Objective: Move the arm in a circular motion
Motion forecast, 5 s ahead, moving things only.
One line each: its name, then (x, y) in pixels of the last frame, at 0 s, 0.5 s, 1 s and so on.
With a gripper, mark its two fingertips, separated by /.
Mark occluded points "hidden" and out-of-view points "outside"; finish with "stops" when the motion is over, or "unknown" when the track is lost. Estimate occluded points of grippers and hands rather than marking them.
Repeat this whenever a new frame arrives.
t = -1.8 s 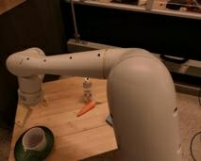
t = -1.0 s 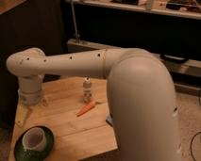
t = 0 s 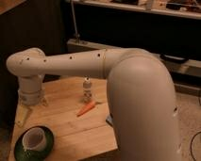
robot's right gripper: (23, 125)/(44, 106) (23, 125)/(44, 106) (23, 125)/(44, 106) (29, 117)/(48, 99) (52, 92)/(67, 75) (80, 82)/(94, 66) (102, 96)/(118, 80) (104, 114)/(120, 94) (78, 123)/(94, 100) (51, 119)/(65, 95) (31, 104)/(44, 82)

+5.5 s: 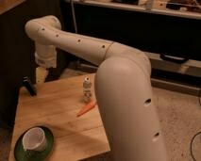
robot's right gripper: (40, 84)/(52, 67) (58, 85)/(70, 70) (75, 98)/(90, 83) (78, 127)/(95, 106) (62, 138)/(79, 113) (37, 127)/(53, 102) (38, 103)/(51, 82) (59, 84)/(71, 68) (84, 83)/(96, 69) (104, 93)/(119, 80) (119, 112)/(137, 100)

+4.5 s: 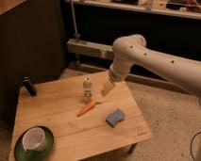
robot's right gripper: (104, 93)/(119, 80) (119, 112)/(137, 100) (113, 138)/(134, 121) (87, 137)/(107, 116) (60, 131)/(78, 108) (39, 120)/(55, 97) (41, 94)/(55, 76) (62, 79)/(75, 65) (89, 79)/(102, 68) (107, 89)/(121, 79) (124, 108)/(141, 99)

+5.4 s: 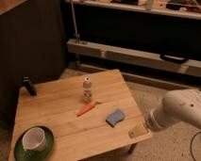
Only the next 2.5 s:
robot's right gripper: (132, 134)/(152, 124) (124, 147)/(144, 131) (92, 147)/(111, 126) (63, 143)/(81, 119) (41, 130)/(57, 106) (29, 115)/(43, 93)

